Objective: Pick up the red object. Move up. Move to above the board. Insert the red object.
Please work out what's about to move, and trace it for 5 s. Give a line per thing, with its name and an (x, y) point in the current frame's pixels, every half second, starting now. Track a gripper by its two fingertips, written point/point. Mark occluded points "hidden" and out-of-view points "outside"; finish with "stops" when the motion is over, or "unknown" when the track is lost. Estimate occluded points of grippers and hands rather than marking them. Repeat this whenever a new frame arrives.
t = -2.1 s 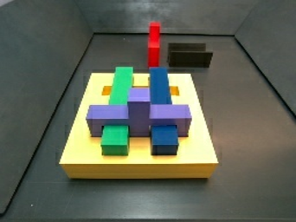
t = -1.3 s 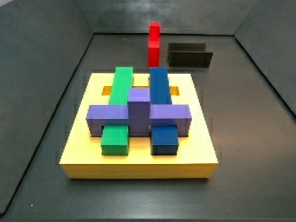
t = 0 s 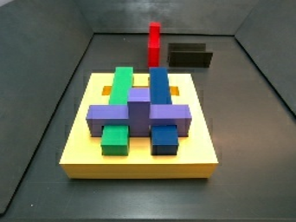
robot gripper: outside outside (156, 21)/(153, 10) (156, 30)/(154, 18) (157, 38)/(155, 25) (157, 41)/(155, 29) (156, 43)/(155, 31) (156, 40)/(155, 32) (156, 38)/(155, 32) (155, 38)/(154, 32) (154, 37)/(153, 31)

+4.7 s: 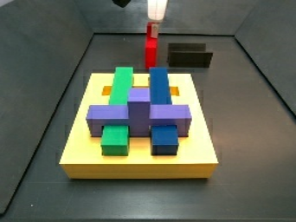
red three-pronged block: (151, 45) (151, 44) (152, 27) hidden (162, 0) (171, 1) (186, 3) (192, 1) (194, 0) (140, 4) (139, 29)
robot gripper: (154, 38)/(153, 32) (154, 36)/(153, 30) (156, 18)/(154, 12) outside outside outside outside outside outside outside (151, 15)/(125, 15)

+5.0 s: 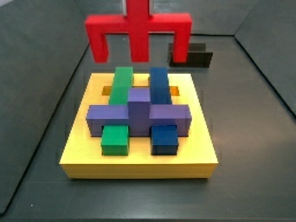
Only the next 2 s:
red three-pronged block: (139, 29) (142, 51) (142, 57) (142, 63) (142, 70)
robot gripper: (151, 15)/(125, 15) (154, 40)/(129, 41) (153, 47)/(130, 47) (153, 53)/(130, 54) (153, 60)/(131, 60)

